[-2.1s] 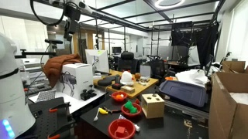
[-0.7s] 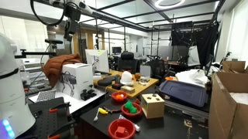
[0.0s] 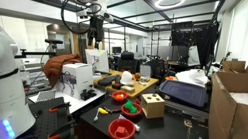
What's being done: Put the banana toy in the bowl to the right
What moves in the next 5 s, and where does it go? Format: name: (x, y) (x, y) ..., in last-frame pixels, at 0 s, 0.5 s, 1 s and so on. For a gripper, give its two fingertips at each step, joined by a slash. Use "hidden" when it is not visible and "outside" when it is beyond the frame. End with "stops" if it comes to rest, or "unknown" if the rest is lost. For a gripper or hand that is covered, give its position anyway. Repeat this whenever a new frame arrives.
gripper: (96, 48)/(90, 46) (120, 54)/(110, 51) (136, 59)/(123, 56) (144, 65)/(131, 62) (145, 68)/(134, 67) (140, 82)/(132, 79) (137, 91)/(131, 86) (129, 92)/(124, 88) (123, 95)/(117, 91) stops

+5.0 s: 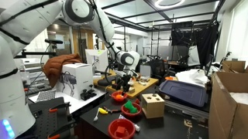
gripper: (122, 96)/(117, 91) (122, 96)/(117, 91) (118, 100)/(114, 94) (111, 105)/(107, 99) (107, 110)/(105, 104) (105, 112)/(103, 106) (101, 114)/(100, 107) (101, 114)/(99, 107) (102, 115)/(102, 108) (103, 115)/(103, 108) (101, 114)/(101, 109)

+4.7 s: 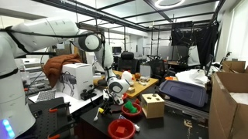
yellow toy banana: (103, 111) (101, 110) (102, 109) (102, 109) (108, 108) (112, 110) (116, 113) (114, 116) (114, 117) (114, 117) (121, 116)
gripper: (102, 115)/(102, 108) (101, 113)/(101, 110) (103, 111)/(103, 109) (103, 111)/(103, 109) (109, 111)/(108, 108) (114, 112)/(113, 109) (119, 115)/(118, 113) (117, 119)/(116, 116) (115, 120)/(115, 117) (114, 119)/(114, 117) (118, 119)/(119, 117)

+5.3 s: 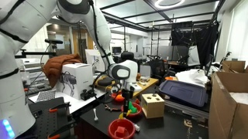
yellow toy banana: (125, 115) (128, 114) (130, 117) (127, 120) (123, 129) stops
gripper: (125, 117)/(125, 115) (129, 116)/(128, 114) (130, 119)/(130, 117) (127, 121)/(127, 119) (126, 121)/(125, 117) (124, 114)/(121, 108) (123, 105)/(118, 98) (109, 93)/(105, 87) (100, 84)/(96, 78) (100, 80)/(96, 74) (98, 81)/(94, 75)

